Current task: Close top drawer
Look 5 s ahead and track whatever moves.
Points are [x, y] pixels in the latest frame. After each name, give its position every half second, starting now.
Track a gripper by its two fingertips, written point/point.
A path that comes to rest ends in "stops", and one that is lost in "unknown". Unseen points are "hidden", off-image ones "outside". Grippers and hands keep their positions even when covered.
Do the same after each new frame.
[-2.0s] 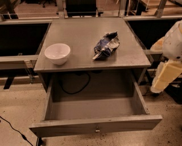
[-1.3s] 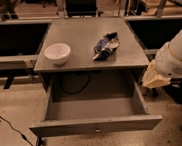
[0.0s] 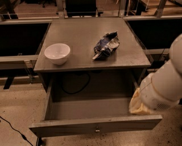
grey wooden drawer: [95, 104] [95, 104] [95, 104] [95, 104] [95, 104] [95, 104] [95, 100] [94, 97] stops
white gripper with yellow fingers: [130, 108]/[131, 112] [117, 132]/[118, 137] [110, 140]/[112, 145] [108, 137]/[109, 142] [108, 132]/[109, 137] [109, 130]/[110, 135] [109, 120]/[115, 140] [108, 111]/[121, 145] [108, 115]/[117, 145] [107, 121]/[110, 135] [107, 120]/[108, 127]

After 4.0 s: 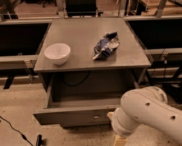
grey wooden drawer: [94, 96] [94, 96] [94, 96] [94, 95] [94, 94] [94, 94] [94, 93] [94, 93] [94, 92] [93, 88] [93, 86]
white gripper with yellow fingers: [108, 115]/[117, 145] [107, 121]/[110, 135] [107, 120]/[108, 127] [106, 116]/[107, 122] [106, 114]/[107, 119] [105, 114]/[106, 119] [105, 114]/[106, 118] [105, 113]/[105, 118] [104, 110]/[107, 127] [104, 100]/[109, 132] [105, 101]/[108, 129]

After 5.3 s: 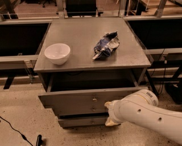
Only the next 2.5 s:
grey wooden drawer: [93, 86] [93, 86] [93, 86] [93, 86] [93, 86] [92, 83]
white gripper with yellow fingers: [105, 104]/[106, 124] [104, 107]/[104, 113] [104, 103]/[105, 107] [105, 102]/[105, 106] [105, 101]/[106, 105] [106, 90]/[108, 116]

